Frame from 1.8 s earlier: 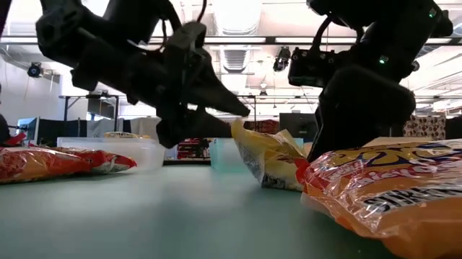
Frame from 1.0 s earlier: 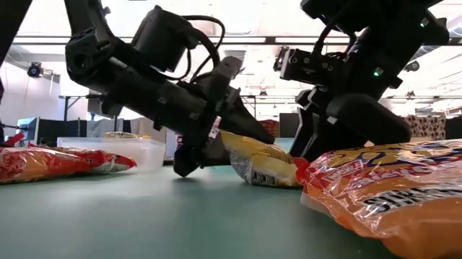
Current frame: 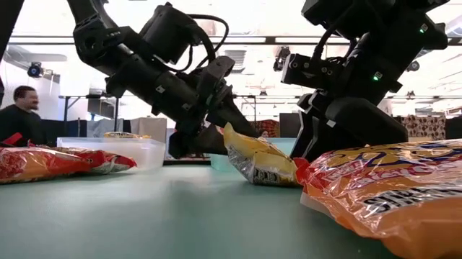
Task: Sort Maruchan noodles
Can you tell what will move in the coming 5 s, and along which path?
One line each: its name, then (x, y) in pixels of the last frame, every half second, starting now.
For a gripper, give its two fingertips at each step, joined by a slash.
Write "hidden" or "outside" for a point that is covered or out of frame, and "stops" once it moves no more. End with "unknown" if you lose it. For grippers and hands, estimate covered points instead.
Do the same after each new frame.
yellow Maruchan noodle packet: (265, 160) (264, 160) (263, 158) (261, 155) (260, 153) (259, 154) (258, 155) (257, 156) (254, 157) (250, 158) (247, 155)
robot's left gripper: (242, 153)/(254, 137) (238, 160)/(251, 142) (237, 161)/(250, 141) (242, 156)/(254, 135) (242, 156)/(253, 137) (243, 155)/(254, 137) (243, 155)/(255, 133) (241, 160)/(253, 139) (250, 167)/(262, 143) (251, 167)/(260, 150) (247, 151)/(251, 137)
robot's right gripper: (298, 188)/(292, 175) (295, 187)/(289, 173) (279, 179)/(273, 165) (267, 172)/(263, 159) (265, 170)/(262, 157) (265, 169)/(262, 156) (263, 166)/(263, 157) (275, 176)/(274, 166) (269, 172)/(268, 163) (267, 163)/(267, 156) (304, 129)/(303, 135)

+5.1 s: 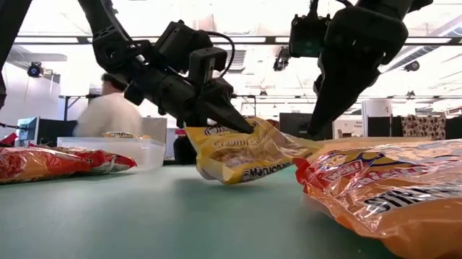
yellow Maruchan noodle packet: (248, 150) (207, 118) (164, 111) (125, 127) (125, 140) (126, 144) (127, 145) stops
orange stir-fry noodle packet: (404, 196) (404, 196) (404, 196) (404, 196) (404, 196) (404, 196) (404, 196) (404, 196) (404, 196) (397, 194) (351, 183)
robot's left gripper: (244, 145)/(248, 132) (211, 100)/(214, 91) (162, 104)/(166, 102) (126, 126)/(129, 128) (126, 135)/(130, 139) (119, 125)/(123, 132) (114, 122)/(119, 129) (135, 131)/(142, 134) (170, 104)/(175, 103) (183, 79)/(187, 72) (179, 70)/(182, 60)
robot's right gripper: (309, 128)/(308, 135) (311, 129)/(310, 135) (301, 131)/(303, 137) (301, 132)/(302, 137) (301, 132)/(303, 138) (301, 132)/(303, 138) (301, 132)/(303, 138) (357, 128)/(364, 140) (448, 32)/(436, 93) outside (381, 128)/(370, 162)

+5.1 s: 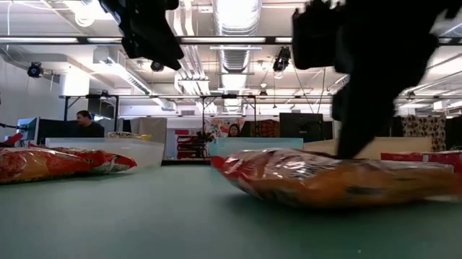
orange stir-fry noodle packet: (334, 178) (271, 171) (271, 171) (284, 166) (278, 165) (249, 166) (230, 167) (219, 168) (228, 165) (227, 161) (232, 147)
robot's left gripper: (177, 67)/(180, 57) (164, 96)/(168, 86) (173, 107)/(177, 93) (178, 108)/(183, 93) (200, 137)/(206, 119) (207, 145)/(214, 126) (203, 151)/(212, 133) (195, 168)/(206, 150) (218, 165)/(229, 145) (220, 158)/(223, 151) (223, 138)/(224, 134)
robot's right gripper: (340, 141)/(336, 163) (276, 118)/(284, 137) (304, 155)/(314, 164) (329, 185)/(337, 188) (328, 234)/(333, 223) (279, 215)/(286, 204) (257, 200)/(266, 190) (252, 197)/(260, 187) (249, 195)/(257, 185) (260, 178)/(265, 173) (291, 147)/(292, 148)

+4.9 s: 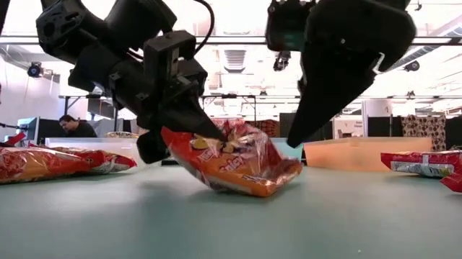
orange stir-fry noodle packet: (231, 158) (233, 113) (234, 99) (240, 124) (250, 159) stops
red Maruchan beef ramen packet: (436, 164) (436, 164) (436, 164) (436, 164) (436, 164) (436, 164) (436, 164) (436, 164) (433, 164) (408, 164) (351, 165)
robot's left gripper: (221, 148)/(223, 144) (226, 97)/(227, 94) (223, 94)/(224, 93) (236, 119)/(238, 119) (226, 118)/(230, 119) (222, 97)/(226, 97) (185, 74)/(186, 66) (186, 66)/(185, 54) (210, 32)/(209, 17) (200, 4)/outside (200, 12)/outside
robot's right gripper: (287, 145)/(288, 147) (327, 156)/(324, 162) (328, 156)/(324, 162) (328, 156)/(325, 162) (332, 161)/(329, 166) (359, 163)/(357, 170) (399, 120)/(407, 119) (430, 120)/(443, 112) outside (436, 169)/(443, 163) (284, 72)/(291, 97)

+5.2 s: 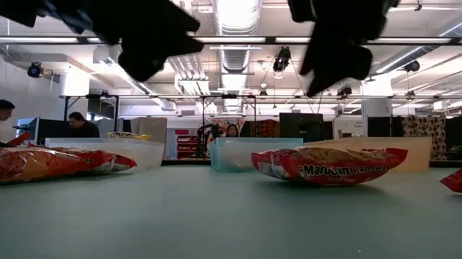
red Maruchan beef ramen packet: (329, 166) (329, 166) (329, 166) (330, 166) (329, 164) (328, 157) (328, 156) (327, 155) (322, 151) (316, 145) (308, 145)
robot's left gripper: (199, 44)/(195, 27) (231, 105)/(232, 90) (246, 115)/(251, 106) (272, 124)/(280, 118) (275, 153)/(285, 154) (269, 161)/(279, 163) (267, 165)/(277, 168) (266, 168)/(276, 172) (264, 162)/(274, 165) (262, 153)/(273, 155) (228, 99)/(237, 98)
robot's right gripper: (299, 73)/(305, 93) (364, 145)/(374, 145) (338, 123)/(343, 141) (325, 114)/(327, 134) (356, 142)/(359, 153) (341, 91)/(354, 105) (346, 118)/(371, 132) (317, 140)/(342, 157) (302, 136)/(325, 156) (300, 134)/(315, 148) (298, 127)/(312, 142)

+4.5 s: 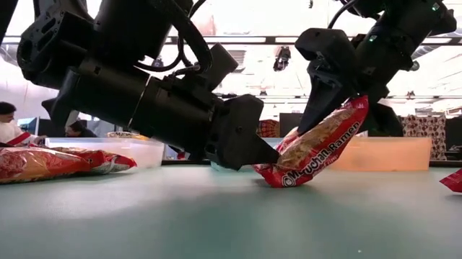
red Maruchan beef ramen packet: (316, 145) (308, 145) (300, 144) (290, 142) (269, 128) (265, 99) (300, 102) (332, 119) hidden hidden hidden
robot's left gripper: (262, 153)/(273, 155) (228, 99)/(237, 98) (176, 127)/(183, 124) (167, 132)/(173, 129) (167, 132)/(173, 129) (167, 132)/(173, 129) (167, 128)/(173, 125) (171, 128)/(178, 127) (172, 128)/(178, 128) (176, 134)/(182, 133) (172, 124)/(173, 115)
robot's right gripper: (300, 134)/(315, 148) (298, 127)/(312, 142) (293, 123)/(303, 134) (287, 117)/(293, 125) (269, 108)/(272, 111) (265, 68)/(267, 71) (306, 77)/(308, 79) (339, 106)/(342, 106) (340, 114)/(349, 115) (298, 88)/(308, 95) (257, 77)/(266, 90)

